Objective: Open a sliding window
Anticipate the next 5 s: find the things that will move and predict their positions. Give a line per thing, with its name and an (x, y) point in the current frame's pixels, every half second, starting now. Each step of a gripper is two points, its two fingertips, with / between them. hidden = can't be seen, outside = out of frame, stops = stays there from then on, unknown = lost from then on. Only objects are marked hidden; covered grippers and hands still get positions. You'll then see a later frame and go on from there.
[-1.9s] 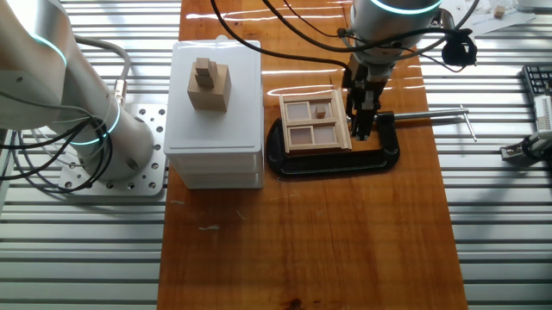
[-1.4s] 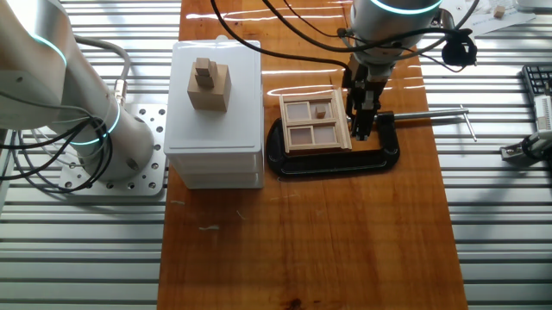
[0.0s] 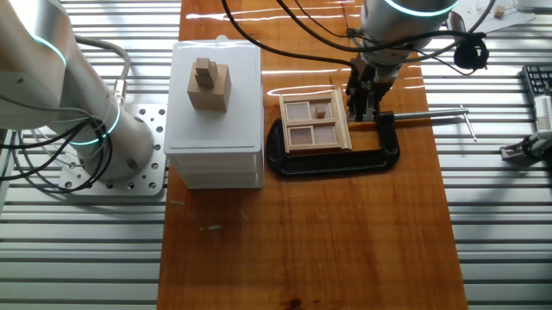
gripper: (351, 112)/(351, 116) (350, 114)/(350, 114) (350, 112)/(350, 112) (348, 109)/(348, 109) (348, 109)/(348, 109) (349, 108)/(349, 108) (348, 107)/(348, 107) (348, 107)/(348, 107) (349, 107)/(349, 107) (347, 105)/(347, 105) (332, 107)/(332, 107)

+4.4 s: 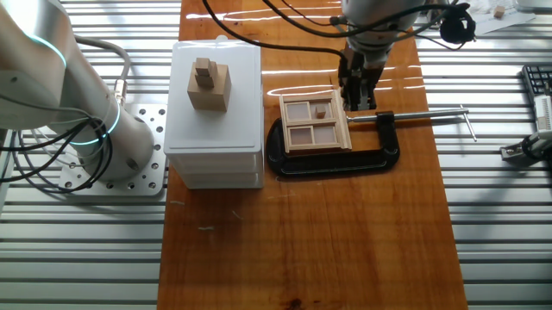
gripper: (348, 106)/(348, 106) (337, 106)/(337, 106) (333, 110)/(333, 110) (327, 121)/(327, 121) (328, 126)/(328, 126) (322, 125)/(322, 125) stops

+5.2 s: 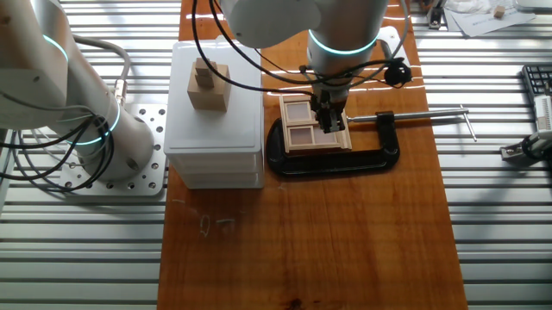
gripper: (323, 126)/(323, 126) (322, 125)/(322, 125) (316, 125)/(316, 125) (305, 129)/(305, 129) (302, 131)/(302, 131) stops

